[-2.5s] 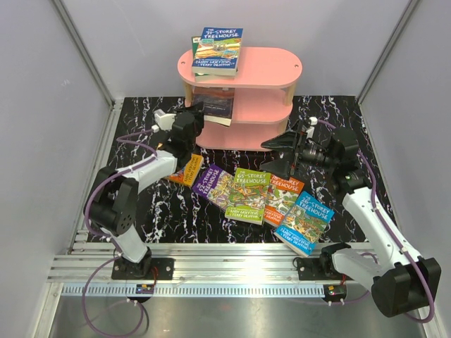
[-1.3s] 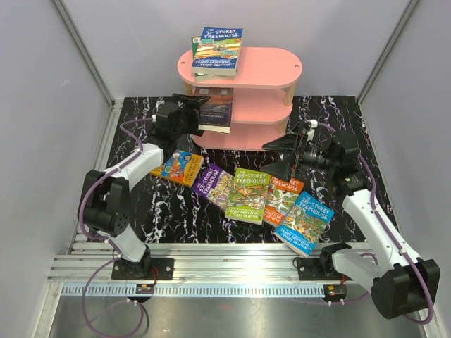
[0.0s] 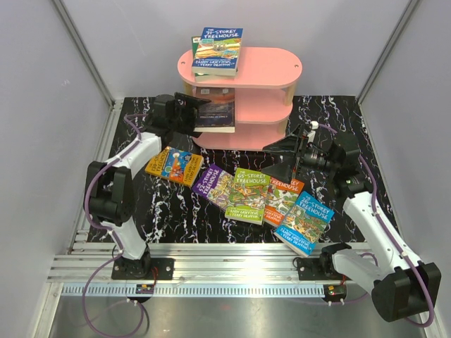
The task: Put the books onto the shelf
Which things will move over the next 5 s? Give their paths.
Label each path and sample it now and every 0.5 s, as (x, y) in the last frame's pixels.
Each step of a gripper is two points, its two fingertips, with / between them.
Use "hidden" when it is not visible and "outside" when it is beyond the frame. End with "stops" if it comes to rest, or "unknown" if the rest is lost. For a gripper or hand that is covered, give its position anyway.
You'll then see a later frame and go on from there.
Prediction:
dark-covered book: (215, 109) (217, 106) (222, 100) stops
lime green 65-Storey Treehouse book: (247, 196) (247, 196) (247, 196) (247, 196) (247, 196) (247, 196) (248, 195) (250, 194) (254, 195) (258, 187) (254, 179)
robot's left gripper: (208, 124)/(209, 101) (210, 122)/(211, 99) (212, 119)/(213, 96) (211, 118)/(208, 96) (209, 111)/(199, 92) (189, 129)/(185, 109) (216, 185)/(234, 177) (233, 195)/(252, 189) (235, 198)/(252, 191) (217, 209)/(236, 203) (220, 195)/(235, 185)
robot's right gripper: (264, 149)/(262, 169) (264, 147)/(263, 168) (262, 146)/(261, 166) (262, 146)/(261, 166) (263, 145)/(262, 165) (265, 157)/(268, 178) (266, 199)/(279, 217) (249, 203)/(261, 217) (263, 214)/(263, 214) (264, 203)/(265, 204) (261, 193)/(261, 194)

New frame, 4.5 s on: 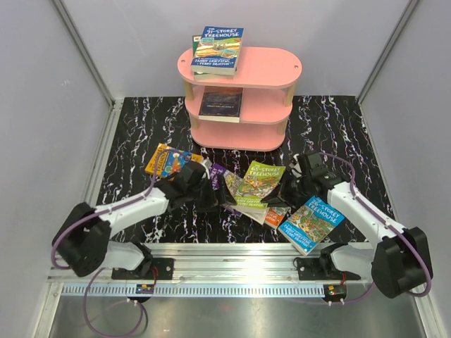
lime green 65-Storey Treehouse book: (258, 187) (254, 179) (253, 174) (247, 156) (237, 131) (228, 112) (220, 98) (220, 92) (226, 94) (224, 96) (222, 97)
robot's left gripper: (217, 209)/(236, 203) (220, 195)/(235, 185) (230, 185)/(239, 176) (232, 173)/(234, 171) (219, 133)/(220, 131) (216, 122)/(216, 119) (208, 106)/(208, 102) (211, 102)/(211, 98) (217, 105)/(218, 92) (213, 111)/(217, 89) (211, 114)/(213, 91)
robot's right gripper: (264, 203)/(265, 204) (261, 193)/(261, 194) (255, 186)/(256, 186) (252, 171)/(261, 188) (257, 175)/(270, 187) (258, 173)/(272, 184) (262, 172)/(277, 183) stops

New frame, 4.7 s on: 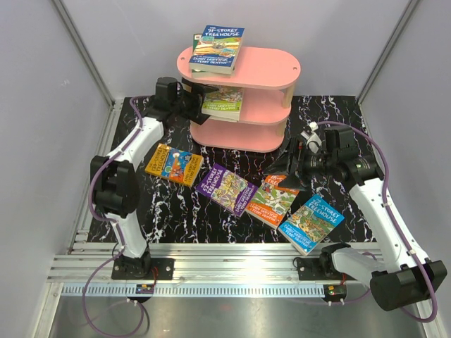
purple 52-Storey Treehouse book: (226, 189) (226, 189) (226, 189) (226, 189) (226, 189) (227, 189) (228, 189) (229, 193) (231, 204) (231, 198) (229, 190)
robot's left gripper: (213, 112)/(216, 90) (207, 114)/(208, 91) (206, 125)/(209, 102) (198, 130)/(201, 107) (176, 123)/(178, 101) (174, 192)/(185, 172) (198, 210)/(213, 194) (218, 206)/(231, 190) (217, 208)/(228, 193) (220, 199)/(224, 194) (225, 192)/(227, 188)
robot's right gripper: (265, 172)/(278, 184) (265, 173)/(278, 184) (265, 172)/(278, 184) (265, 171)/(277, 184) (264, 173)/(277, 186) (256, 181)/(271, 195) (244, 169)/(258, 180) (231, 190)/(242, 196) (238, 204)/(241, 206) (238, 198)/(241, 201) (236, 192)/(239, 195)

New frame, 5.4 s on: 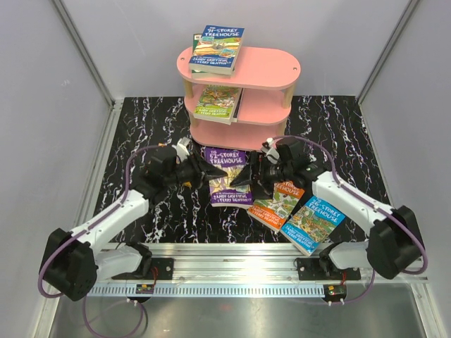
purple 52-Storey Treehouse book: (228, 177) (229, 167) (225, 168) (227, 173) (225, 169) (227, 165) (229, 158) (223, 141) (217, 124) (221, 117) (223, 110)
robot's left gripper: (225, 177)/(226, 173) (228, 162)/(228, 159) (223, 166)/(223, 163) (212, 169)/(219, 163) (168, 161)/(191, 165) (200, 161)/(224, 182) (189, 161)/(211, 187) (198, 162)/(217, 187) (171, 157)/(199, 174) (172, 164)/(199, 178) (185, 162)/(211, 175)
robot's right gripper: (231, 186)/(246, 197) (231, 173)/(241, 184) (236, 169)/(238, 174) (236, 173)/(237, 175) (236, 170)/(238, 173) (233, 161)/(236, 166) (237, 154)/(239, 159) (232, 139)/(234, 144) (226, 119)/(228, 123) (229, 120)/(230, 124) (232, 107)/(233, 111)

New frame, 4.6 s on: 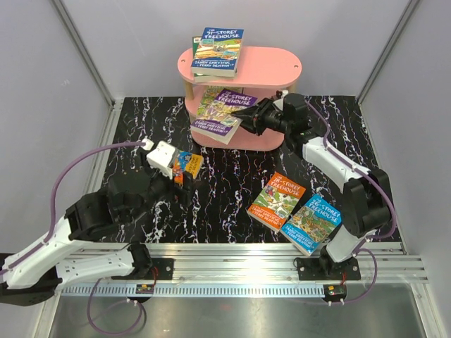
purple 52-Storey Treehouse book: (223, 115) (222, 108) (224, 106) (223, 104) (225, 100) (225, 94) stops
robot's left gripper: (174, 166)/(200, 180) (187, 156)/(212, 167) (201, 145)/(223, 151) (206, 139)/(226, 143) (213, 133)/(233, 135) (215, 130)/(236, 129) (216, 129)/(237, 125) (210, 130)/(231, 125) (224, 174)/(243, 175) (254, 199)/(271, 201) (256, 199)/(272, 199)
robot's right gripper: (232, 115)/(233, 119) (230, 108)/(231, 112) (229, 106)/(230, 111) (227, 103)/(230, 111) (226, 99)/(230, 115) (229, 104)/(234, 121) (233, 115)/(240, 131) (236, 125)/(242, 141) (268, 154)/(283, 168) (285, 201)/(303, 214) (281, 201)/(297, 215)

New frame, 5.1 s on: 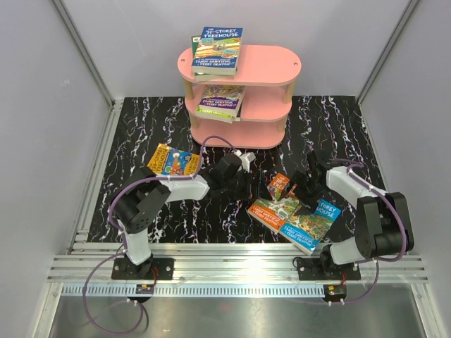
orange 78-Storey Treehouse book: (278, 203) (270, 202) (260, 200) (253, 199) (255, 197) (248, 182) (240, 156) (231, 136) (220, 126) (218, 125) (216, 125)
robot's left gripper: (256, 200)/(272, 199) (250, 201)/(266, 199) (239, 202)/(255, 198) (237, 203)/(252, 199) (241, 208)/(244, 207) (230, 189)/(232, 187) (224, 164)/(226, 163) (218, 138)/(219, 136) (208, 134)/(209, 131) (193, 136)/(203, 123) (170, 149)/(186, 136)
robot's right gripper: (279, 201)/(295, 215) (272, 198)/(287, 212) (258, 203)/(274, 213) (261, 208)/(262, 209) (267, 206)/(268, 207) (258, 183)/(279, 194) (267, 193)/(288, 203) (268, 195)/(290, 205) (266, 195)/(289, 205) (266, 196)/(288, 204) (261, 194)/(282, 203)

